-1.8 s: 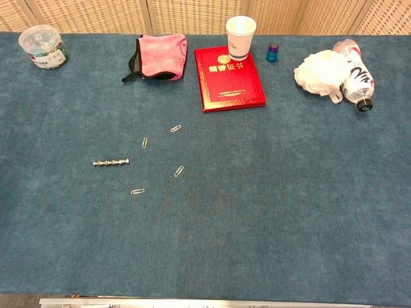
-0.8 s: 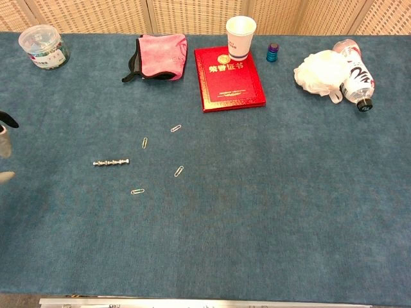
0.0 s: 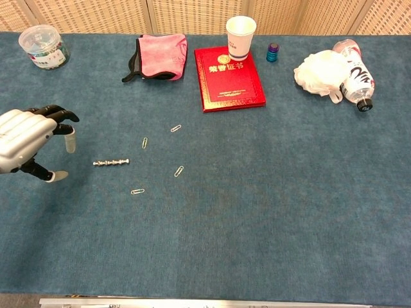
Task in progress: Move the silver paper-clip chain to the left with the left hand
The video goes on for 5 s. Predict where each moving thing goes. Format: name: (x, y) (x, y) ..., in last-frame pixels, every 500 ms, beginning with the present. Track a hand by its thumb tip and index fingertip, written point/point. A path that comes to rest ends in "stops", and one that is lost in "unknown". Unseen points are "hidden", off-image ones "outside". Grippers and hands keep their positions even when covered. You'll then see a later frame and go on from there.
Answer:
left robot hand: (66, 174)/(71, 151) (93, 173)/(109, 123) (104, 169)/(123, 115) (105, 168)/(122, 115) (104, 164)/(117, 112) (101, 157)/(113, 107) (100, 159)/(105, 135) (103, 160)/(105, 146) (107, 161)/(108, 149) (107, 161)/(107, 151) (107, 160)/(106, 153)

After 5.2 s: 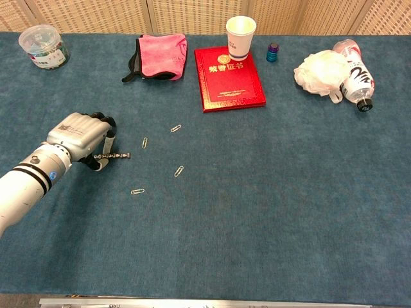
silver beaded magnetic chain: (112, 156) (112, 155) (107, 155) (103, 172) (112, 187) (119, 189) (120, 176) (118, 152) (124, 144) (121, 141) (87, 130)
silver paper clip: (137, 191) (137, 191) (137, 191) (137, 191) (137, 191) (137, 191) (136, 179) (134, 154) (139, 147) (137, 144) (106, 131)
silver paper clip: (145, 142) (145, 142) (145, 142) (145, 142) (145, 142) (145, 142) (145, 142) (145, 142) (144, 142) (138, 137) (106, 124)
left robot hand: (107, 160)/(105, 154) (107, 160)/(105, 153) (101, 160)/(99, 153) (94, 176)/(94, 169) (101, 191)/(103, 184) (109, 193)/(111, 185) (110, 181)/(111, 174) (108, 157)/(109, 150) (115, 149)/(116, 142) (113, 147)/(113, 139) (78, 136)/(77, 128)

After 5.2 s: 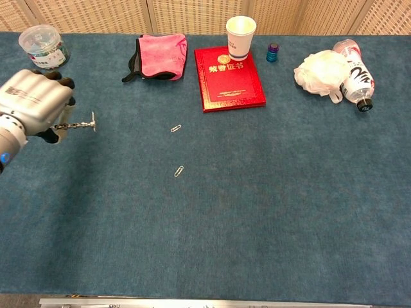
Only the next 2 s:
silver beaded magnetic chain: (73, 126) (57, 149) (62, 160) (64, 164) (64, 164)
silver paper clip: (94, 126) (78, 148) (81, 162) (83, 166) (83, 166)
silver paper clip: (93, 118) (76, 141) (80, 155) (83, 159) (83, 159)
left robot hand: (64, 132)/(63, 124) (49, 156)/(46, 148) (47, 164)/(52, 142) outside outside

